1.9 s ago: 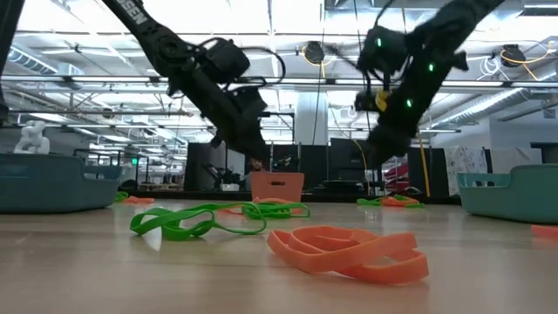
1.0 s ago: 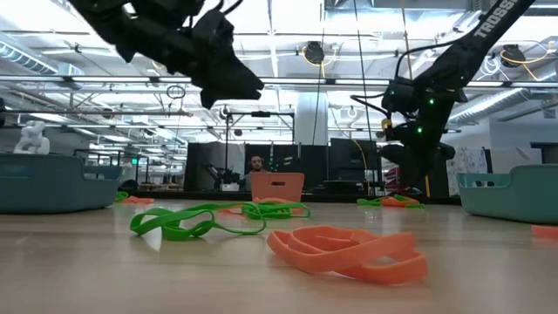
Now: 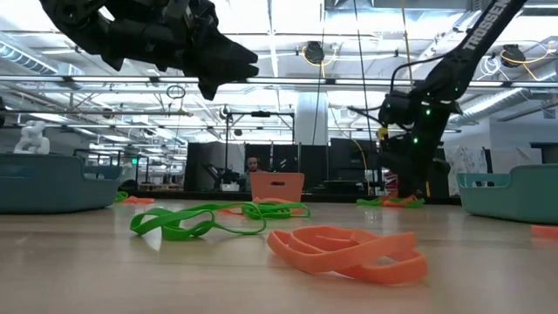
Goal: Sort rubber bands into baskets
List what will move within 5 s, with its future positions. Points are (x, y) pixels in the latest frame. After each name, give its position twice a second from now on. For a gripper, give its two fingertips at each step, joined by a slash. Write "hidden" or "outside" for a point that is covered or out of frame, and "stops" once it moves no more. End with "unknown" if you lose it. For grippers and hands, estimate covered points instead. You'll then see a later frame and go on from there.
orange rubber band: (395, 201) (405, 173) (397, 203) (397, 203) (397, 203) (396, 203) (396, 203) (395, 203) (381, 183) (351, 131) (338, 99)
orange rubber band: (400, 201) (405, 160) (405, 163) (406, 177) (417, 186) (421, 197) (423, 203) stops
orange rubber band: (403, 201) (409, 160) (410, 162) (414, 176) (427, 186) (434, 198) (439, 205) stops
robot's left gripper: (258, 70)/(257, 59) (259, 71)/(258, 60) (259, 71)/(258, 59) (261, 80)/(261, 70) (261, 81)/(261, 71) (261, 82)/(261, 71) (261, 82)/(261, 71) (261, 82)/(261, 71) (261, 82)/(261, 72) (292, 99)/(294, 85) (325, 104)/(326, 86)
robot's right gripper: (400, 200)/(401, 200) (409, 148)/(410, 148) (411, 160)/(411, 160) (415, 174)/(415, 174) (428, 177)/(432, 176) (407, 184)/(413, 183) (395, 200)/(401, 199) (398, 209)/(402, 208) (389, 181)/(389, 181) (351, 125)/(351, 125) (347, 99)/(347, 99)

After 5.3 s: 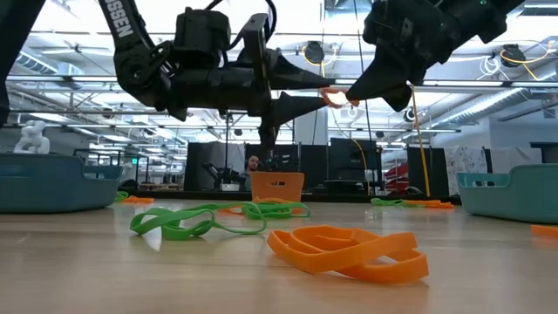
orange rubber band: (338, 98) (331, 109) (311, 132) (287, 154) (268, 171) hidden hidden hidden hidden hidden hidden
robot's left gripper: (328, 101)/(328, 83) (327, 101)/(327, 101) (296, 126)/(296, 126) (279, 152)/(279, 152) (274, 162)/(278, 161) (271, 160)/(277, 158) (271, 142)/(276, 141) (301, 114)/(305, 113) (340, 88)/(343, 87) stops
robot's right gripper: (347, 99)/(347, 99) (349, 97)/(348, 99) (370, 122)/(368, 125) (373, 124)/(370, 127) (372, 123)/(370, 127) (372, 123)/(370, 127) (373, 122)/(371, 126) (424, 84)/(418, 97) outside outside outside

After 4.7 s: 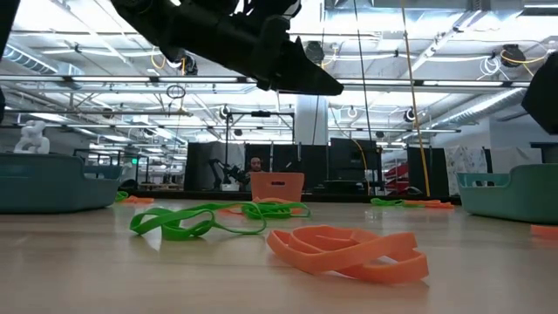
orange rubber band: hidden hidden hidden hidden hidden hidden (490, 54) (454, 55) (419, 56) (389, 63) (378, 80)
robot's left gripper: (339, 91)/(341, 90) (338, 92)/(341, 91) (338, 92)/(341, 91) (336, 97)/(338, 97) (336, 97)/(339, 96) (340, 93)/(341, 91) (369, 23)/(359, 13) (399, 39)/(391, 29) (400, 50)/(395, 42) (399, 71)/(397, 65) (395, 78)/(395, 78)
robot's right gripper: outside outside outside outside outside outside (533, 16)/(533, 17) (426, 27)/(426, 27) (397, 44)/(397, 44) (392, 37)/(392, 37) (391, 66)/(391, 66)

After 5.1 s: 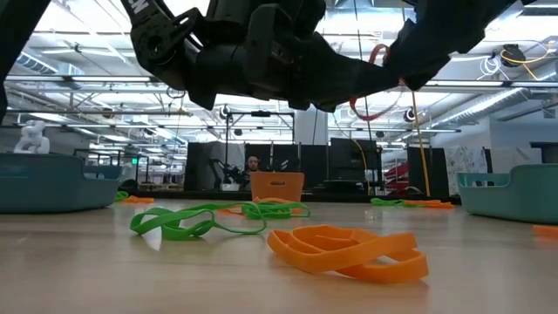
orange rubber band: (376, 83) (345, 106) (288, 155) (267, 167) (264, 170) hidden hidden hidden hidden hidden hidden
robot's left gripper: (395, 79)/(395, 79) (348, 116)/(348, 116) (293, 158)/(293, 158) (281, 168)/(281, 168) (278, 169)/(279, 169) (271, 171)/(277, 169) (260, 145)/(267, 143) (228, 135)/(234, 134) (175, 157)/(182, 158) (131, 177)/(138, 181) (140, 187)/(148, 190)
robot's right gripper: (385, 72)/(383, 74) (365, 89)/(355, 94) (356, 141)/(353, 139) (343, 139)/(346, 140) (334, 130)/(337, 131) (359, 117)/(361, 117) (367, 118)/(369, 118) (369, 121)/(371, 121) (371, 123)/(372, 123) (363, 140)/(365, 139) (354, 148)/(355, 145)

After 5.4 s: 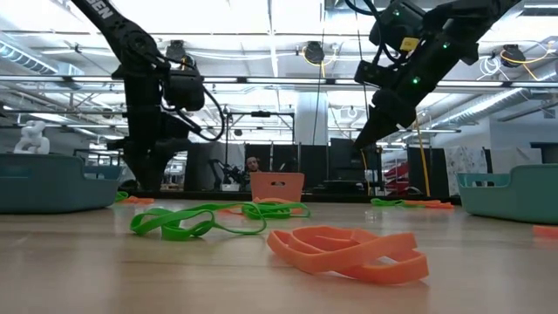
orange rubber band: (423, 203) (423, 203) (423, 203) (423, 203) (423, 203) (423, 203) (423, 203) (423, 203) (423, 203) (423, 203) (399, 186)
orange rubber band: (141, 201) (141, 201) (171, 191) (201, 181) (235, 177) (268, 173) hidden hidden hidden hidden hidden
robot's left gripper: (147, 190)/(155, 191) (143, 201)/(152, 202) (145, 203)/(148, 204) (204, 169)/(204, 169) (273, 142)/(273, 142) (274, 164)/(274, 163) (266, 168)/(272, 167) (268, 145)/(273, 143) (279, 114)/(280, 108) (283, 107)/(283, 100) (283, 107)/(283, 101)
robot's right gripper: (354, 148)/(355, 145) (354, 148)/(355, 145) (354, 148)/(355, 145) (357, 151)/(359, 148) (356, 149)/(357, 147) (360, 153)/(361, 150) (393, 161)/(394, 154) (412, 161)/(415, 156) (435, 179)/(446, 176) (432, 204)/(444, 201) (438, 203)/(440, 202)

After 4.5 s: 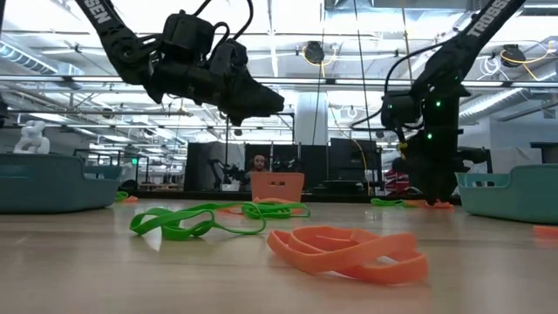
orange rubber band: (423, 203) (399, 186) (376, 168) (345, 140) (310, 104) (309, 104) (308, 105) (301, 117) (281, 146) (271, 163) (269, 168)
robot's left gripper: (283, 107)/(283, 100) (283, 107)/(283, 101) (284, 106)/(284, 100) (284, 108)/(285, 103) (292, 107)/(295, 101) (304, 109)/(306, 103) (305, 105)/(306, 100) (305, 107)/(305, 107) (290, 129)/(290, 129) (276, 158)/(276, 158) (277, 163)/(279, 162)
robot's right gripper: (432, 204)/(444, 201) (438, 203)/(440, 202) (407, 182)/(407, 182) (332, 126)/(332, 126) (313, 109)/(313, 109) (313, 109)/(313, 109) (310, 107)/(310, 107) (313, 110)/(316, 112) (334, 130)/(341, 131) (344, 150)/(350, 150) (343, 150)/(348, 149)

